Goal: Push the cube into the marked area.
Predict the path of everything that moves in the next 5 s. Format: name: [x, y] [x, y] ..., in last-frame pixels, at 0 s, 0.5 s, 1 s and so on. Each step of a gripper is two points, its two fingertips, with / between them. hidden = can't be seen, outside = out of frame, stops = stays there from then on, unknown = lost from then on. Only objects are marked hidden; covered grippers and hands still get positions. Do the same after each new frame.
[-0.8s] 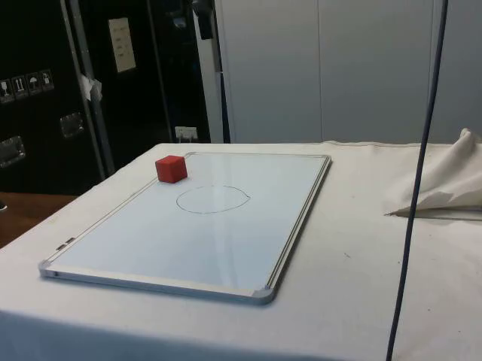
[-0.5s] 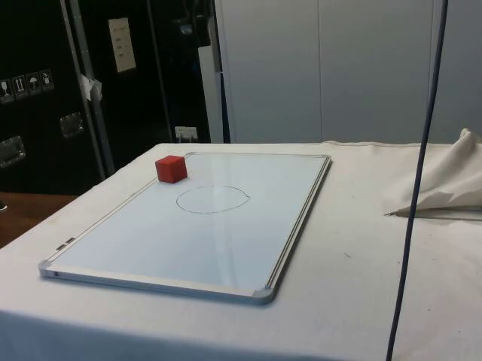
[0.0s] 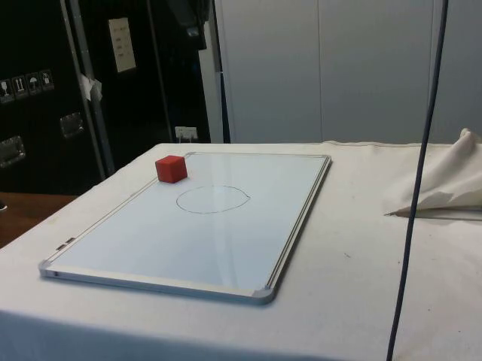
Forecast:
robot gripper: [197, 50]/[202, 49] [177, 60]/[182, 59] [161, 78]/[166, 77] [158, 99]/[163, 98] [157, 111]/[161, 111] [153, 121]/[158, 120] [150, 130]/[155, 129] [149, 139]/[153, 139] [154, 147]/[158, 147] [156, 154]/[160, 155] [158, 159]/[161, 159]

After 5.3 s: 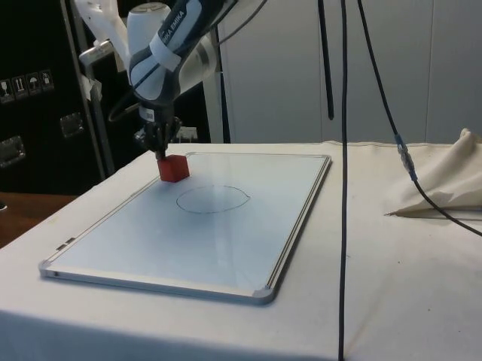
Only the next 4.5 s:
red cube: [173, 168] [175, 168] [181, 169] [187, 173] [194, 177] [200, 181] [200, 187] [199, 191] stops
robot gripper: [159, 159]/[163, 160] [163, 160]/[167, 160] [170, 160]/[174, 160] [179, 162]/[183, 162] [188, 165]/[191, 165] [196, 167]/[200, 167] [194, 169]/[198, 168] [189, 165]/[194, 164] [183, 141]/[192, 140] [179, 126]/[193, 125]

